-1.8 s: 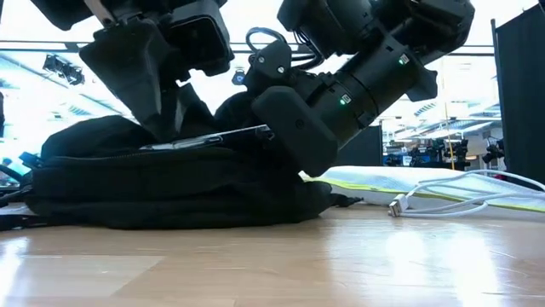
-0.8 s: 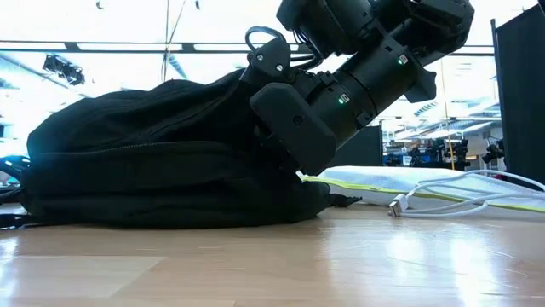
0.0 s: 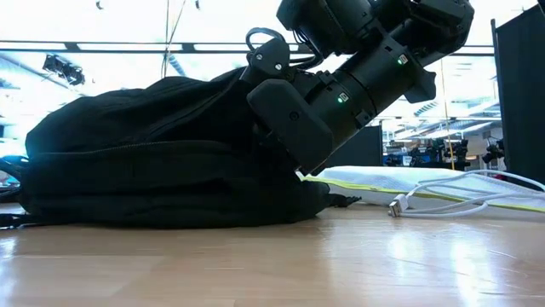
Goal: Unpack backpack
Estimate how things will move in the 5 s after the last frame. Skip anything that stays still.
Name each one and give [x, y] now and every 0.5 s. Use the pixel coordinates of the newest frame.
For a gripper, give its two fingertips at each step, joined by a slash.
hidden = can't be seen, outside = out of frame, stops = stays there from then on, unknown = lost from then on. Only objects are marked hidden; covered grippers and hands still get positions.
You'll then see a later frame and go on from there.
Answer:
black backpack: [173, 159] [173, 159] [172, 163] [172, 167] [172, 169] [172, 171] [172, 170] [172, 170] [166, 162] [163, 177] [166, 169]
glossy dark power bank: hidden hidden hidden hidden hidden hidden hidden hidden [172, 149] [174, 152] [175, 115]
left gripper: outside [223, 119]/[245, 111] [208, 137]/[226, 129] [195, 154]/[210, 145] [192, 162]/[205, 153] [185, 174]/[198, 164] [162, 189]/[183, 179] [158, 192]/[179, 181] [141, 166]/[162, 158] [132, 198]/[153, 189] [132, 145]/[149, 136]

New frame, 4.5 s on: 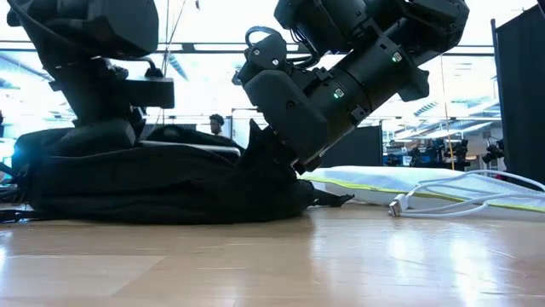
black backpack: [163, 177] [166, 169] [149, 136] [145, 119] [145, 118] [146, 124] [156, 140] [164, 151] [166, 147] [163, 157] [141, 163]
glossy dark power bank: [174, 152] [175, 115] [162, 13] hidden hidden hidden [132, 19] [134, 21] [129, 28] [131, 23] [163, 4]
left gripper: [132, 198]/[153, 189] [132, 145]/[149, 136] [98, 38]/[115, 26] outside outside outside [121, 54]/[111, 49] [122, 55]/[112, 51] [122, 63]/[112, 58] [122, 65]/[137, 58] [132, 77]/[117, 59]
right gripper: [235, 169]/[232, 163] [244, 166]/[239, 159] [247, 164]/[243, 157] [249, 164]/[244, 157] [247, 162]/[243, 155] [260, 164]/[254, 155] [236, 125]/[232, 113] [188, 61]/[190, 49] [165, 47]/[160, 31] [145, 13]/[137, 6] outside

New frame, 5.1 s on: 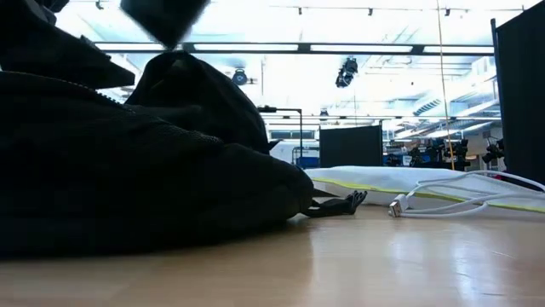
black backpack: [136, 164] [136, 164] [136, 164] [136, 164] [136, 162] [136, 153] [136, 143] [129, 146] [124, 151] [120, 156] [116, 161]
glossy dark power bank: [170, 0] [306, 77] [360, 158] [366, 185] [371, 206] stops
left gripper: [135, 80]/[111, 60] [138, 76]/[116, 56] [139, 76]/[119, 57] [140, 78]/[124, 60] [139, 76]/[127, 60] [127, 66]/[125, 53] [115, 55]/[123, 47] [108, 60]/[134, 50] [140, 71]/[158, 62] [181, 82]/[185, 76] [222, 94]/[212, 89]
right gripper: outside outside [348, 116]/[351, 106] [312, 88]/[308, 76] [281, 69]/[274, 56] [273, 84]/[270, 73] [266, 99]/[267, 90] [259, 108]/[263, 103] [258, 113]/[263, 108] [259, 117]/[263, 111] [260, 121]/[264, 114]

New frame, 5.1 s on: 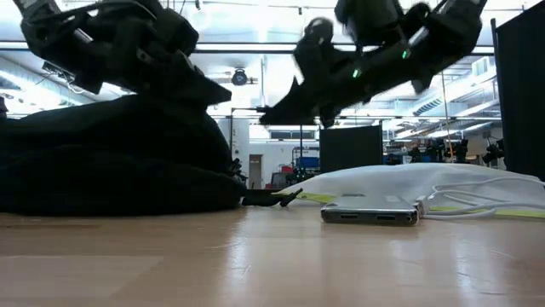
black backpack: [115, 162] [115, 169] [115, 171] [118, 171] [118, 171] [118, 171] [114, 172] [107, 173] stops
left gripper: [231, 96]/[217, 92] [232, 154]/[218, 134] [230, 182]/[221, 157] [239, 186]/[224, 159] [239, 186]/[224, 159] [239, 186]/[224, 159] [234, 187]/[224, 162] [218, 181]/[221, 159] [206, 168]/[216, 145] [212, 161]/[215, 138] [217, 155]/[213, 131]
right gripper: [260, 122]/[264, 115] [244, 183]/[248, 178] [237, 200]/[240, 193] [239, 197]/[242, 189] [239, 178]/[242, 172] [239, 160]/[242, 155] [260, 144]/[261, 139] [279, 154]/[278, 149] [290, 154]/[289, 149] [307, 152]/[304, 147] [324, 150]/[320, 145]

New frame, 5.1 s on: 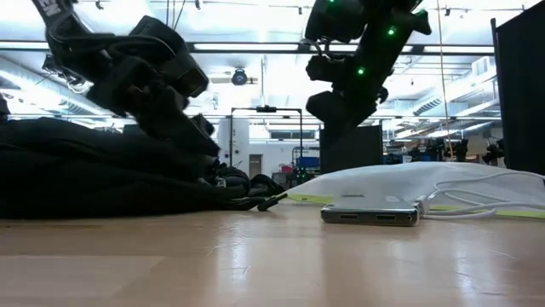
glossy dark power bank: [370, 211] [370, 211] [370, 211] [370, 211] [369, 211] [366, 212] [363, 213] [362, 213] [362, 213] [361, 213] [358, 214]
white mesh pouch with yellow trim: [423, 188] [423, 188] [423, 188] [423, 186] [420, 183] [418, 185] [415, 187] [416, 187] [417, 187] [400, 172] [357, 136]
white USB cable: [479, 198] [479, 198] [479, 198] [479, 190] [479, 182] [481, 189] [483, 196] [484, 196] [484, 196] [482, 199] [479, 209]
left gripper: [218, 153]/[213, 130] [170, 120]/[185, 103] [150, 109]/[164, 92] [153, 122]/[160, 102] [138, 118]/[164, 102] [140, 117]/[166, 100] stops
right gripper: [328, 149]/[323, 145] [353, 141]/[347, 138] [367, 148]/[359, 145] [367, 174]/[356, 171] [362, 175]/[352, 173] [346, 149]/[338, 146] [331, 122]/[325, 120] [339, 141]/[333, 139] [353, 171]/[347, 169] [351, 162]/[345, 160] [325, 93]/[319, 90]

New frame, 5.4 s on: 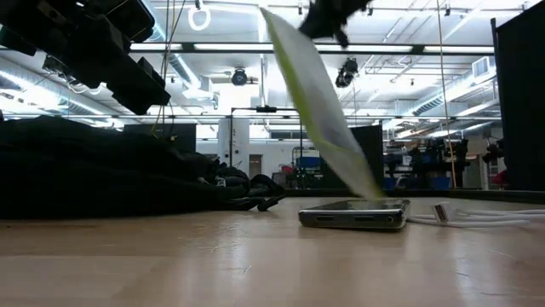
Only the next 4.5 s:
glossy dark power bank: [355, 214] [355, 214] [357, 214] [367, 215] [376, 215] stops
white mesh pouch with yellow trim: [322, 107] [295, 112] [306, 122] [350, 136] [358, 141] stops
left gripper: [143, 114]/[169, 98] [144, 114]/[172, 98] [144, 114]/[174, 96] [144, 113]/[176, 96] [155, 117]/[173, 97] [179, 122]/[167, 93] [182, 122]/[167, 92] [181, 124]/[165, 94] [177, 138]/[166, 116] [176, 152]/[173, 142]
right gripper: [303, 38]/[298, 34] [303, 28]/[297, 24] [318, 25]/[318, 21] [358, 47]/[370, 40] [388, 73]/[405, 57] [387, 66]/[412, 47] [349, 36]/[374, 30] [324, 4]/[329, 2] outside [203, 14]/[206, 5]

